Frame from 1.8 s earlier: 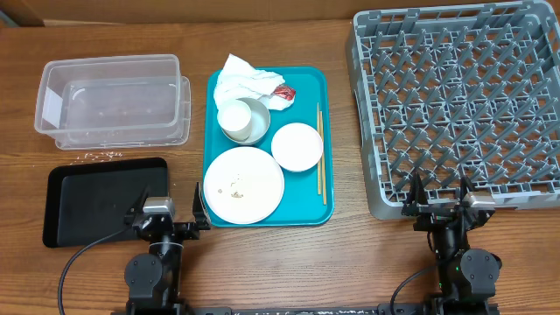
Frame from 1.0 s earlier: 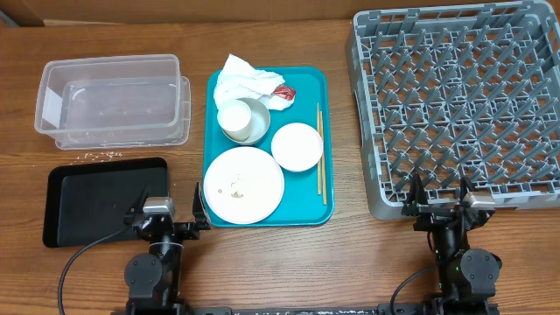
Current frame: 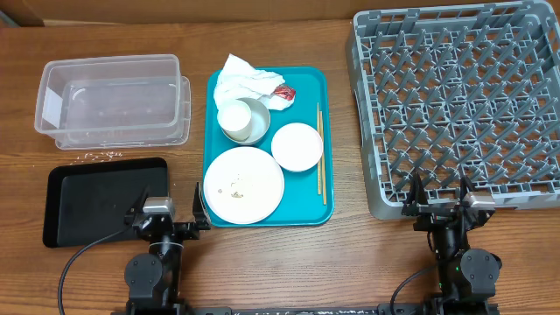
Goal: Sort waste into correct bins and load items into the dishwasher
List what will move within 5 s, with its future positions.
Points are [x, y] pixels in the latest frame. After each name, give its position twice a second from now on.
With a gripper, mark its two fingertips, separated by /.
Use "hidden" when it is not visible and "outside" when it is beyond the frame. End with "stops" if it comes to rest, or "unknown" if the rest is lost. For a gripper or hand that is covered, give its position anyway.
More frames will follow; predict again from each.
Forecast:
robot's left gripper: [148, 186]/[195, 183] [148, 186]/[195, 183] [148, 186]/[195, 183] [148, 186]/[195, 183] [148, 186]/[195, 183] [148, 186]/[195, 183] [148, 186]/[195, 183] [147, 186]/[194, 183] [146, 175]/[195, 176] [133, 163]/[191, 169] [129, 95]/[187, 104]

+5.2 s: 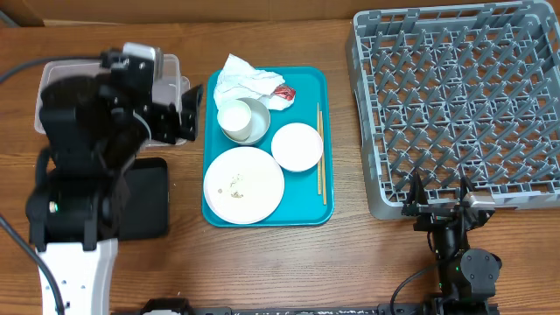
robot's left gripper: [142, 69]/[199, 82] [159, 63]/[208, 70] [191, 31]/[234, 39] [224, 49]/[257, 56] [224, 66]/[254, 75] [226, 85]/[254, 94] [235, 88]/[243, 90] [239, 79]/[240, 79] [232, 74]/[259, 80] [236, 79]/[259, 84] [244, 89]/[252, 90]

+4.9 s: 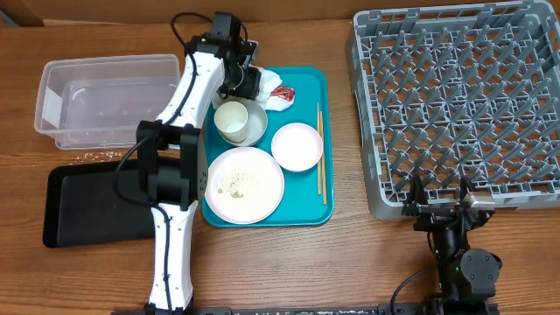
crumpled white napkin: [246, 83] [244, 75] [233, 62] [229, 66] [244, 73] [240, 75] [242, 76] [194, 52] [122, 66] [104, 97] [120, 115]
red wrapper: [280, 92] [276, 81] [261, 70] [256, 75] [270, 82] [267, 83] [267, 87] [223, 56] [149, 68] [111, 97] [100, 112]
robot's left gripper: [240, 88]/[256, 91] [248, 79]/[248, 79] [231, 49]/[231, 49] [235, 61]/[235, 61] [249, 74]/[250, 74] [242, 70]/[242, 69] [243, 71]/[243, 71] [203, 47]/[204, 47] [107, 63]/[108, 63] [97, 85]/[104, 81] [95, 82]/[108, 75]

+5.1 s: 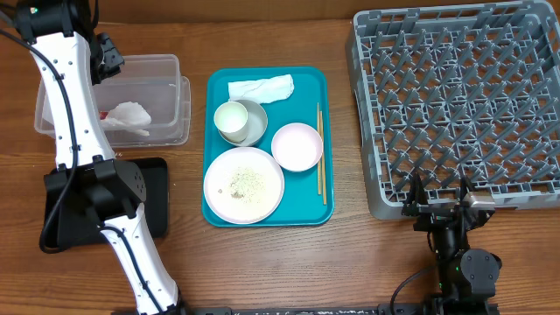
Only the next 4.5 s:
robot's left gripper: [97, 82]/[109, 76] [112, 88]/[112, 88] [96, 98]/[96, 98] [105, 141]/[105, 141] [104, 117]/[104, 117] [119, 112]/[119, 112] [94, 87]/[94, 87] [90, 126]/[90, 126] [109, 129]/[109, 129] [109, 118]/[109, 118]

